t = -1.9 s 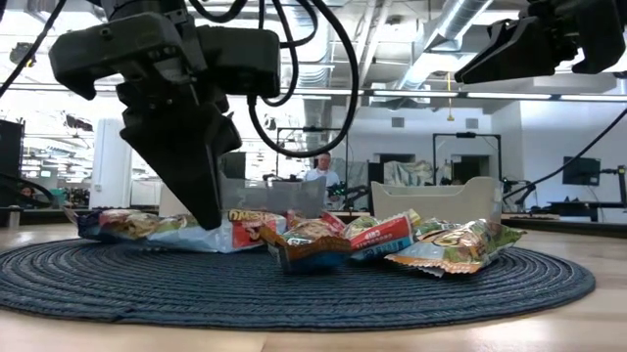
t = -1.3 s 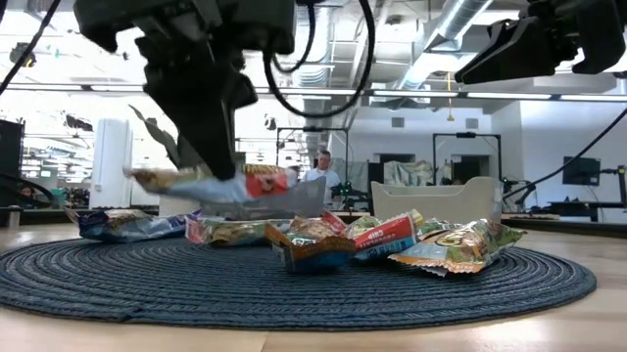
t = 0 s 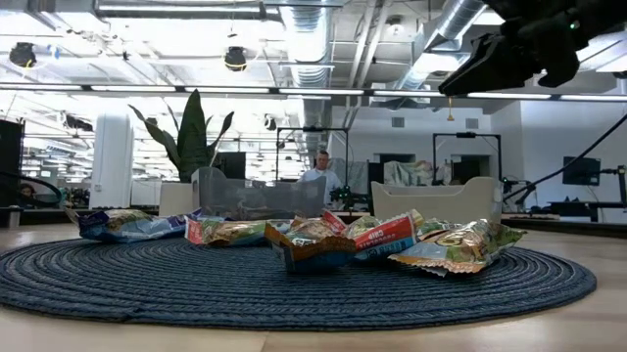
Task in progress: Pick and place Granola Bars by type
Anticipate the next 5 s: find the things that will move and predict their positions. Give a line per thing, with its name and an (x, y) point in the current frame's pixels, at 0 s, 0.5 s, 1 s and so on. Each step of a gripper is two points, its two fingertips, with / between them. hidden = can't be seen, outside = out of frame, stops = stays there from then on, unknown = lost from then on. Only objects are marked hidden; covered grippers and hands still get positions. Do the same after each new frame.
robot's left gripper: outside outside outside (159, 49)/(154, 60) (185, 6)/(187, 21) (177, 27)/(179, 42) (176, 30)/(178, 46) (177, 30)/(179, 45) (185, 39)/(188, 54) (185, 51)/(188, 66) (185, 51)/(188, 66)
robot's right gripper: (443, 93)/(438, 91) (436, 87)/(431, 86) (437, 87)/(431, 86) (435, 101)/(425, 101) (380, 115)/(368, 112) (316, 154)/(297, 151) (354, 203)/(336, 201) (422, 209)/(398, 210) (450, 221)/(425, 220) (431, 221)/(409, 213) (428, 220)/(403, 212)

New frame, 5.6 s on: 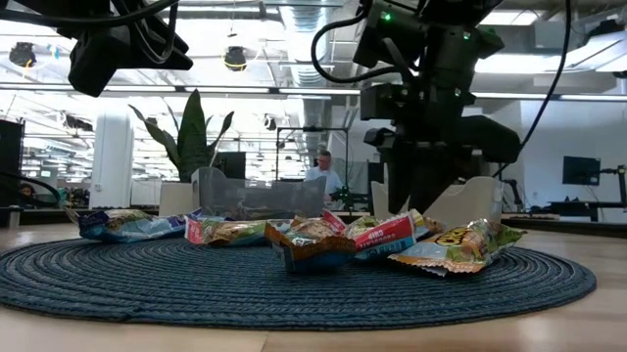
orange and light blue granola bar: (411, 230) (411, 230) (409, 229) (389, 212) (345, 181) (301, 149) (270, 137) (259, 171) (253, 204) stops
robot's left gripper: (185, 51)/(188, 66) (185, 51)/(188, 66) (185, 51)/(188, 65) (185, 51)/(188, 65) (185, 51)/(188, 65) (182, 56)/(184, 71) (183, 54)/(185, 69) (182, 55)/(184, 70) (190, 42)/(192, 59) (211, 38)/(214, 56) (234, 60)/(233, 74)
robot's right gripper: (411, 218)/(395, 213) (410, 223)/(397, 219) (403, 221)/(403, 221) (387, 205)/(387, 205) (308, 140)/(308, 139) (289, 126)/(289, 126) (270, 145)/(270, 145) (266, 150)/(268, 149) (294, 118)/(295, 119) (351, 66)/(348, 72) (394, 33)/(388, 41)

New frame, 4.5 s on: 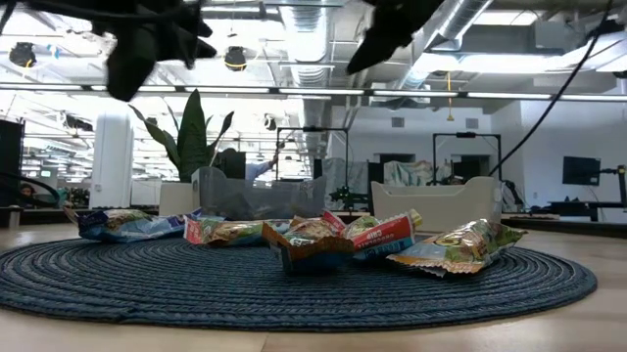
purple and blue granola bar: (133, 226) (133, 226) (133, 226) (133, 226) (133, 226) (132, 226) (131, 226) (131, 224) (127, 225) (122, 226) (196, 172)
robot's left gripper: (211, 38)/(214, 56) (234, 60)/(233, 74) (224, 91)/(208, 93) (176, 154)/(171, 161) (158, 203)/(156, 207) (158, 201)/(160, 208) (133, 213)/(136, 223) (142, 223)/(145, 229) (135, 228)/(136, 234) (131, 231)/(130, 232) (161, 198)/(161, 198)
robot's right gripper: (351, 66)/(348, 72) (394, 33)/(388, 41) (438, 70)/(435, 73) (450, 81)/(449, 84) stops

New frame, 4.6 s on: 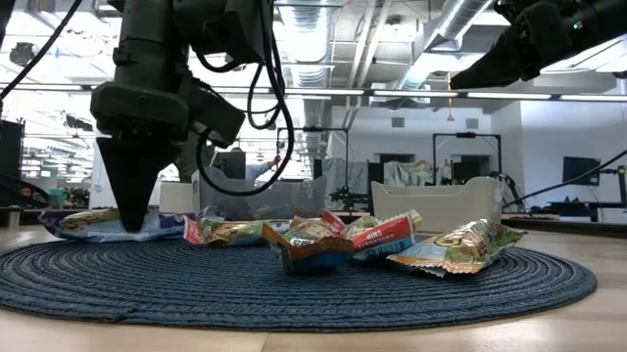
purple and blue granola bar: (122, 226) (215, 159) (291, 121) (340, 110) (377, 95) (399, 112) (407, 136) (406, 165) (406, 194) hidden hidden
robot's left gripper: (131, 231)/(130, 232) (186, 179)/(186, 179) (310, 117)/(310, 117) (344, 115)/(345, 115) (387, 95)/(387, 96) (403, 121)/(403, 122) (409, 118)/(410, 118) (404, 114)/(409, 116) (393, 116)/(404, 119) (374, 65)/(381, 69) (276, 65)/(261, 56)
robot's right gripper: (451, 83)/(449, 86) (451, 83)/(449, 85) (451, 83)/(449, 85) (451, 83)/(449, 85) (450, 90)/(448, 91) (450, 92)/(447, 93) (456, 86)/(451, 87) (460, 83)/(454, 82) (460, 83)/(454, 82) (462, 86)/(455, 86) (435, 74)/(425, 75)

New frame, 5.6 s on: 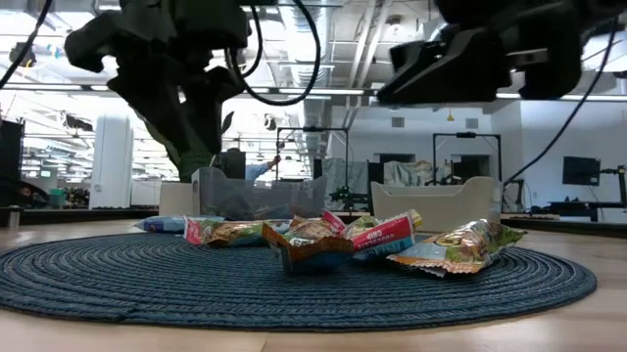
red and light blue granola bar: (259, 230) (259, 230) (259, 230) (259, 230) (257, 229) (249, 207) (232, 155) (78, 94) hidden hidden hidden
robot's left gripper: (219, 153)/(189, 152) (220, 142)/(183, 140) (259, 143)/(233, 135) (265, 213)/(248, 215) (261, 233)/(246, 239) (252, 235)/(248, 237) (241, 166)/(239, 167) outside outside outside outside
robot's right gripper: (395, 100)/(378, 99) (336, 157)/(322, 155) (397, 173)/(384, 173) (424, 136)/(412, 135) (440, 126)/(426, 125) (440, 129)/(426, 127) (431, 134)/(418, 130) (399, 140)/(391, 135) (390, 136)/(384, 132) (387, 126)/(378, 123) (491, 97)/(459, 106)

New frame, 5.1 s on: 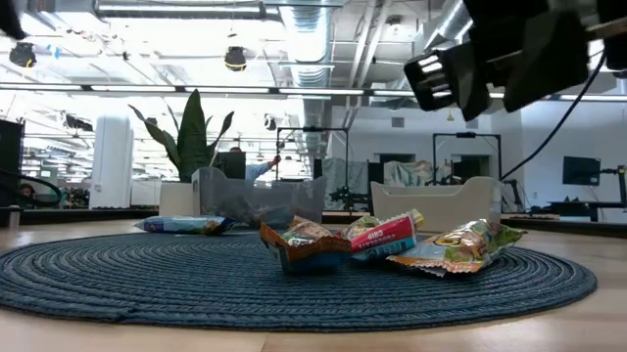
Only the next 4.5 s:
orange and green granola bar: (458, 246) (457, 246) (456, 245) (432, 217) (367, 151) (293, 125) (263, 146) (255, 192) (255, 202) (255, 202)
robot's left gripper: (12, 36)/outside (108, 4)/(89, 10) (112, 6)/(95, 11) (110, 8)/(93, 13) (104, 14)/(85, 18) (98, 55)/(81, 66) (98, 55)/(81, 67) (90, 62)/(71, 73) (104, 53)/(87, 64) (129, 47)/(116, 62)
robot's right gripper: (502, 105)/(466, 112) (500, 202)/(461, 207) (483, 242)/(451, 243) (462, 231)/(458, 231) (391, 150)/(390, 150) (282, 99)/(282, 99) (263, 141)/(263, 141) (257, 162)/(258, 160) (269, 127)/(268, 125) (318, 53)/(311, 58)

